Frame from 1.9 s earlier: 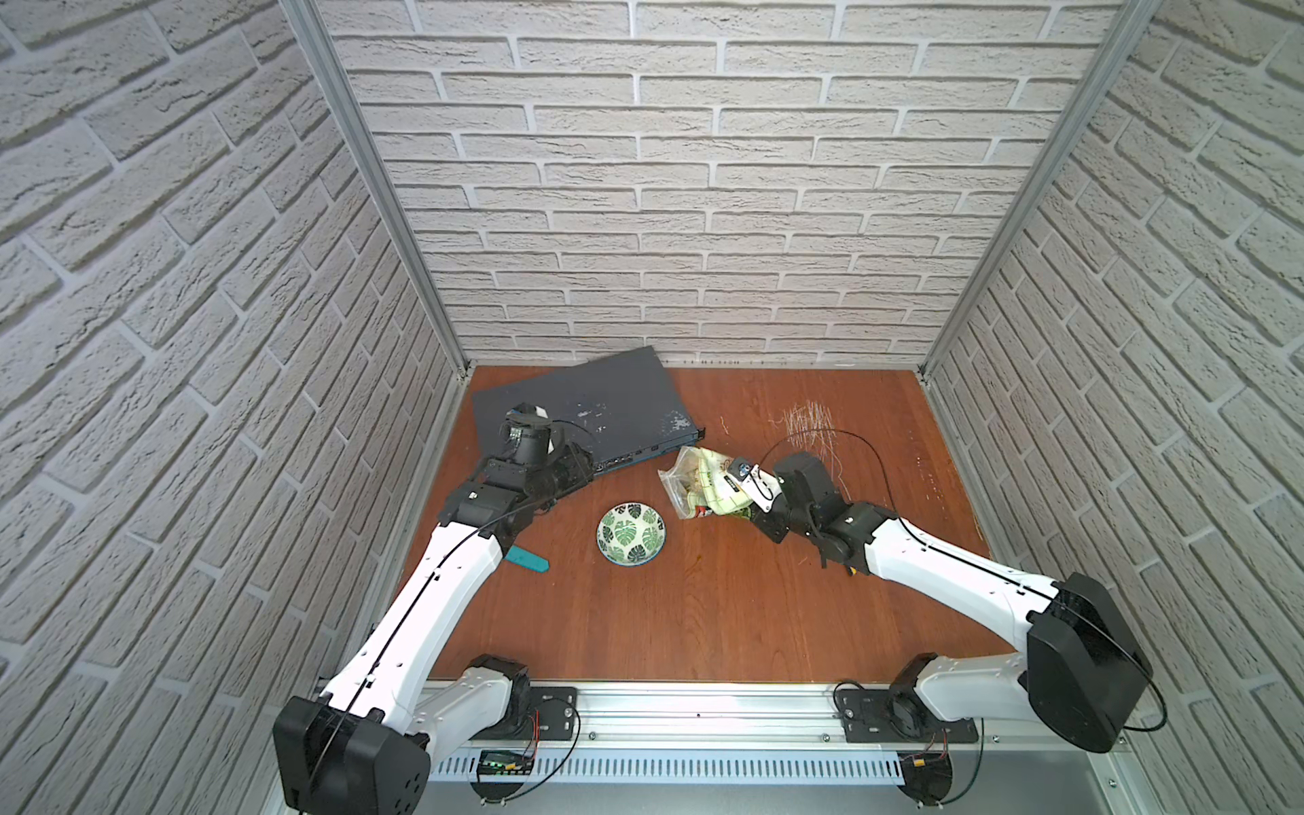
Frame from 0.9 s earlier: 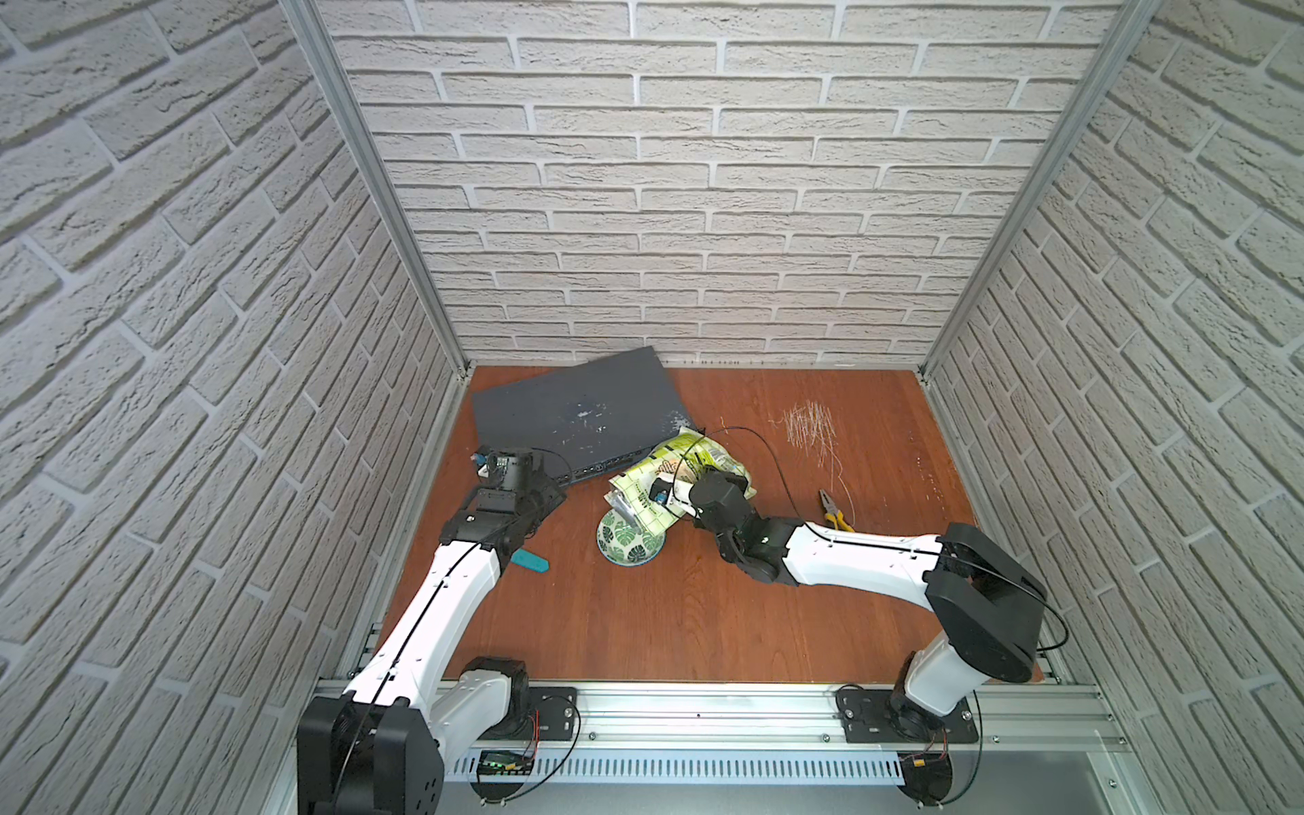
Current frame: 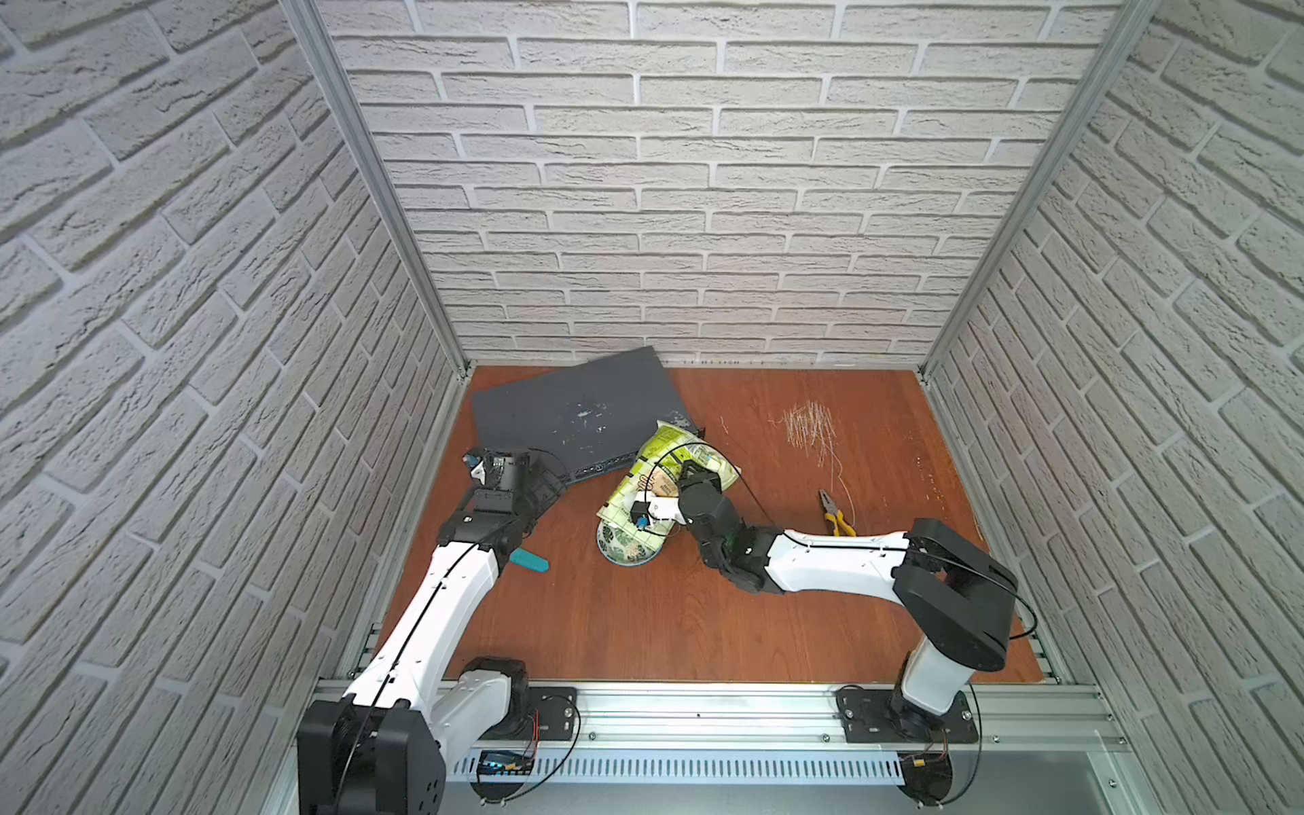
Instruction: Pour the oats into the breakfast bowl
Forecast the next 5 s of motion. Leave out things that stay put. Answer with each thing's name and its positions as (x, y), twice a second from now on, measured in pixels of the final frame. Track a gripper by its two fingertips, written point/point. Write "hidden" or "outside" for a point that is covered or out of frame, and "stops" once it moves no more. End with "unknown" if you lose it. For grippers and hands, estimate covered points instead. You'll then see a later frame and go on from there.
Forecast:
robot's right gripper: (689, 470)/(688, 462) (686, 464)/(685, 456) (684, 461)/(682, 454) (683, 460)/(681, 453) (684, 458)/(682, 451) (688, 453)/(686, 446) (690, 454)/(688, 447) (689, 454)/(687, 447) (695, 460)/(694, 452) (708, 461)/(708, 452) (719, 462)/(720, 453)

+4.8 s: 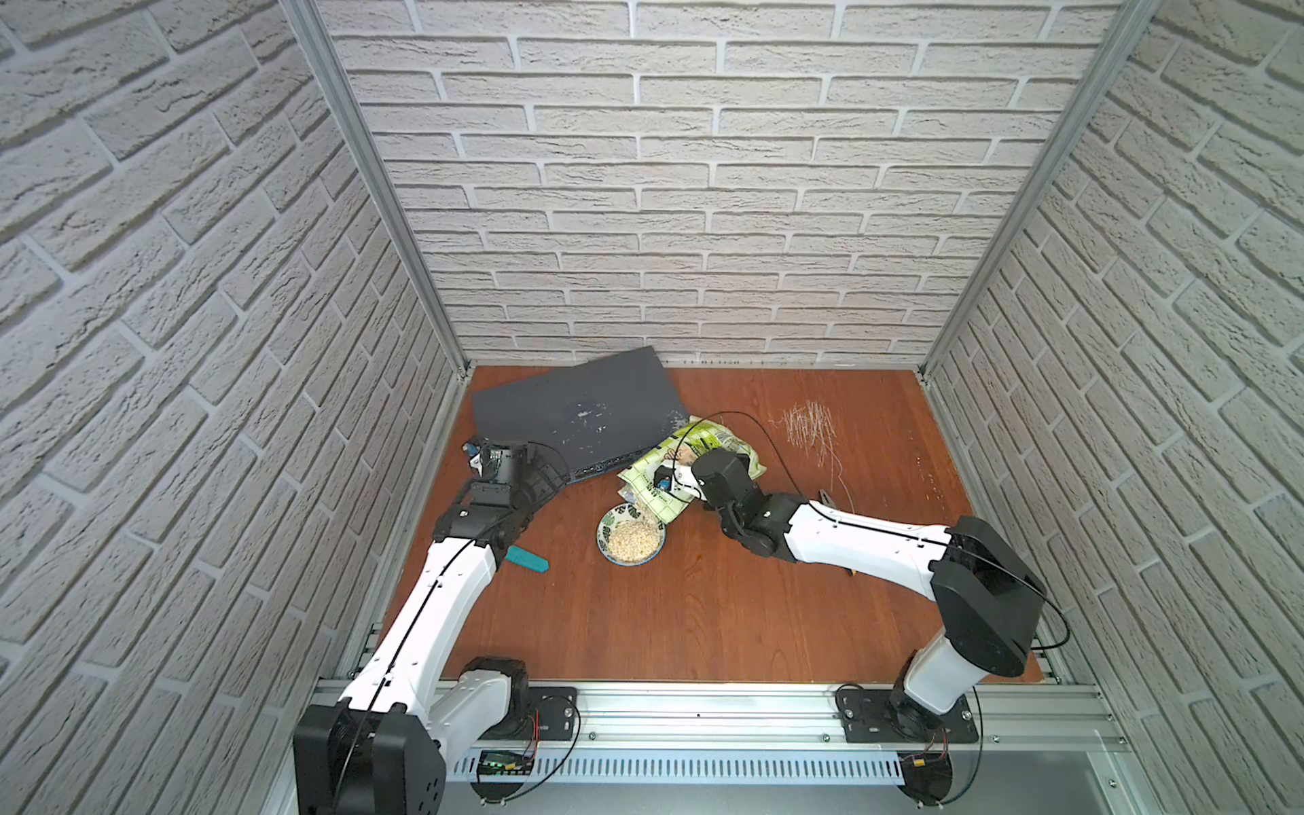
green oats bag: (691, 471) (686, 478) (714, 470) (729, 472) (725, 481) (738, 487) (753, 499) (751, 509) stops
robot's left gripper: (517, 500)/(552, 469) (521, 497)/(556, 468) (529, 487)/(562, 462) (582, 460)/(617, 449) (601, 444)/(636, 441) (629, 427)/(661, 439) (695, 437)/(710, 470) (715, 451)/(721, 480) (718, 479)/(718, 479) stops
robot's right gripper: (715, 459)/(717, 449) (721, 471)/(724, 461) (743, 482)/(749, 474) (747, 497)/(753, 493) (737, 488)/(759, 472) (762, 473)/(762, 473) (772, 475)/(772, 475) (767, 492)/(767, 492) (785, 485)/(785, 485) (787, 488)/(787, 487) (768, 505)/(777, 480)

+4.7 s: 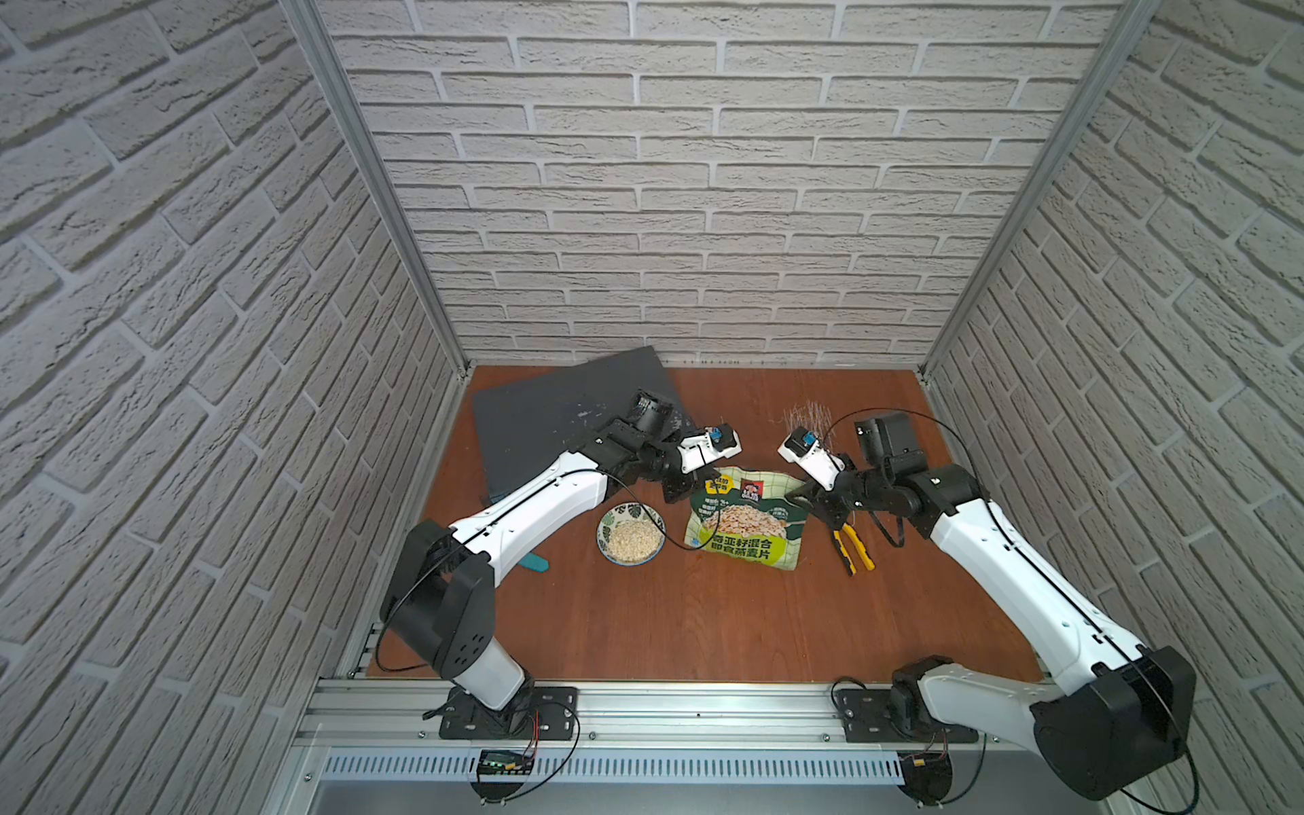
robot's right gripper: (786, 499)/(793, 488) (762, 498)/(770, 473) (766, 496)/(771, 479) (773, 490)/(774, 487) (791, 488)/(791, 487) (795, 489)/(795, 488) (788, 497)/(792, 482) (750, 503)/(755, 476) (751, 496)/(753, 487) (749, 491)/(751, 482) (766, 484)/(767, 481)

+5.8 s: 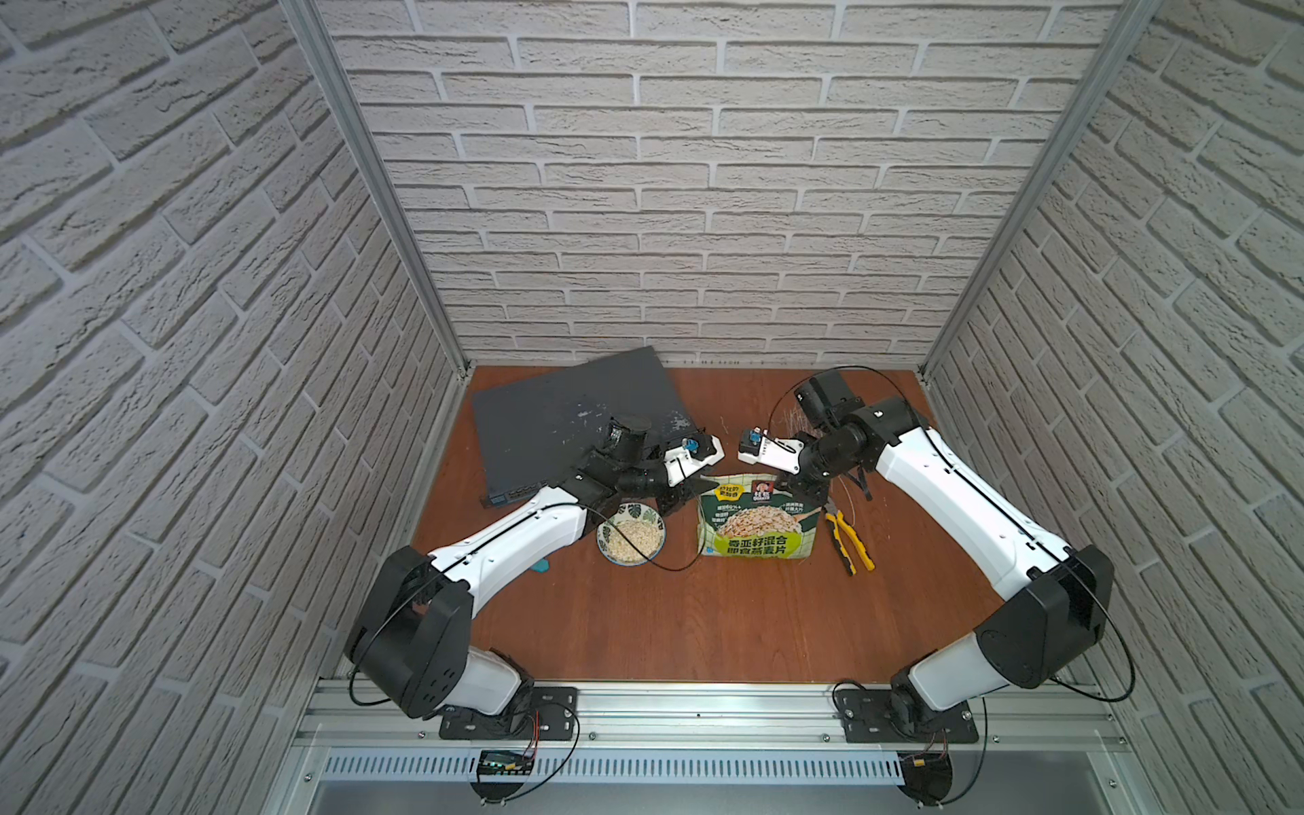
green oats bag: (760, 518) (760, 518) (756, 518) (752, 509) (752, 511) (751, 511) (750, 509) (750, 509) (748, 508) (744, 507) (737, 503)
robot's left gripper: (717, 470)/(721, 486) (732, 479)/(732, 479) (722, 479)/(722, 480) (719, 477)/(719, 477) (719, 478)/(720, 481) (715, 479)/(715, 480) (714, 478)/(714, 478) (714, 477)/(714, 478) (711, 477)/(711, 477) (706, 473)/(706, 473) (687, 453)/(697, 471)
robot's right gripper: (778, 486)/(779, 485) (779, 486)/(780, 485) (773, 489)/(775, 483) (743, 485)/(747, 467) (737, 480)/(737, 480) (730, 487)/(732, 476) (742, 480)/(743, 477) (766, 481)/(767, 477) (786, 477)/(788, 474) (802, 474)/(803, 472) (820, 470)/(834, 449)

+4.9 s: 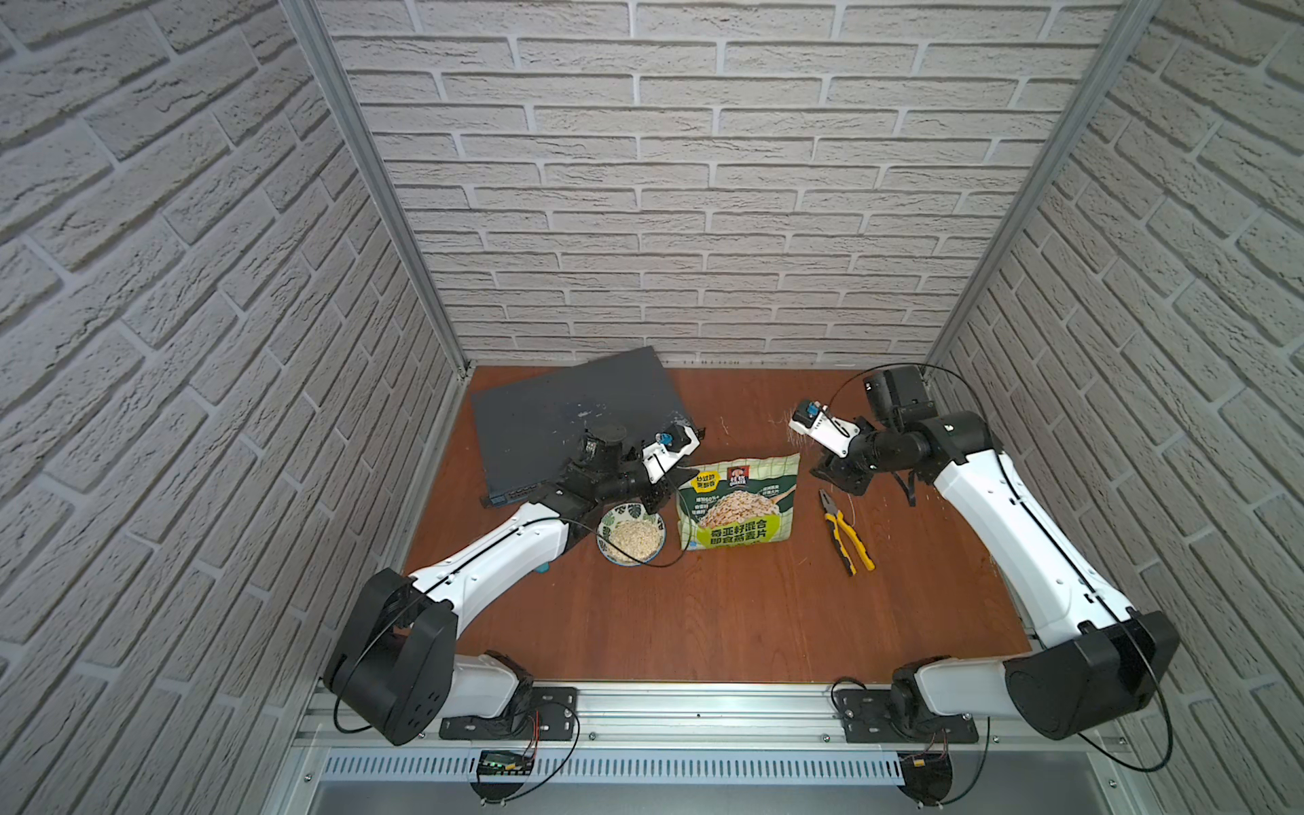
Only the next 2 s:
robot's left gripper: (693, 460)/(699, 472) (611, 441)/(644, 464) (478, 481)/(530, 463) (476, 490)/(526, 474) (503, 481)/(549, 472)
robot's right gripper: (814, 471)/(825, 452) (840, 481)/(879, 467) (855, 487)/(905, 496) (837, 476)/(884, 480) (836, 473)/(882, 477)

